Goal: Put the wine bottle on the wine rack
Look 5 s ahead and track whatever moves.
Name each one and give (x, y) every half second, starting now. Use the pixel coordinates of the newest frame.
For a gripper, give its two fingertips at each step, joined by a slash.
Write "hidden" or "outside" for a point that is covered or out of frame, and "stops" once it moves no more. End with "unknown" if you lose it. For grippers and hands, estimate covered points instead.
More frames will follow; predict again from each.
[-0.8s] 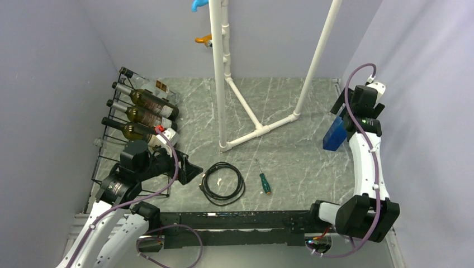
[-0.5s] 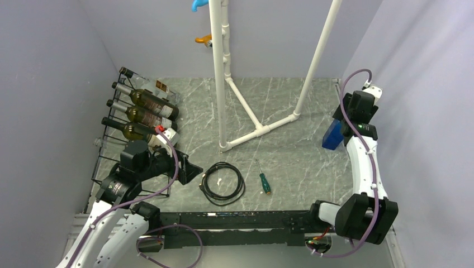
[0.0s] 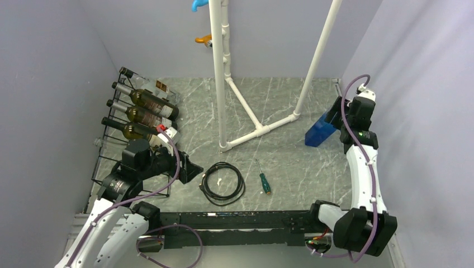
blue square glass bottle: (325, 127) (291, 138) (255, 156) (240, 163) (234, 168) (231, 168) (228, 168) (218, 171) (202, 166) (180, 156) (151, 160)
robot's left gripper: (188, 156)/(203, 168) (190, 155)/(204, 166) (214, 157)/(230, 170) (228, 148)/(248, 163) (227, 148)/(247, 163) (227, 151)/(243, 163) (227, 153)/(240, 163) (216, 157)/(229, 167) (204, 155)/(218, 164) (167, 149)/(185, 153) (136, 158)/(153, 156)
robot's right gripper: (328, 114)/(343, 121) (299, 124)/(311, 127) (265, 140)/(274, 142) (252, 147)/(260, 148) (242, 151)/(251, 152) (237, 153)/(246, 153) (236, 153)/(245, 153) (231, 146)/(242, 147) (235, 139)/(246, 137) stops

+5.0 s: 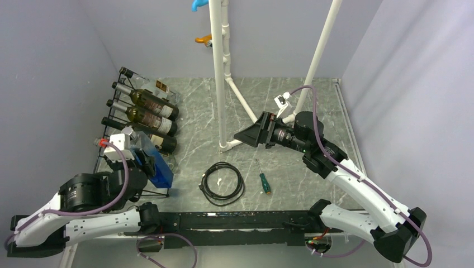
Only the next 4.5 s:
blue square glass bottle: (151, 160) (154, 164) (149, 166) (143, 171) (141, 173) stops
robot's left gripper: (136, 158)/(153, 156) (140, 160)/(157, 157) (137, 162)/(153, 156) (129, 169)/(143, 158) (125, 175)/(136, 163) (120, 179)/(138, 161) (116, 170)/(136, 152) (116, 150)/(138, 139) (103, 136)/(126, 130) (101, 116)/(124, 120)
robot's right gripper: (235, 135)/(246, 136) (235, 136)/(246, 136) (235, 137)/(246, 138) (235, 137)/(247, 138) (235, 138)/(247, 138) (237, 138)/(248, 138) (239, 140)/(252, 140) (253, 131)/(269, 128) (281, 126)/(302, 119) (325, 129)/(348, 120)

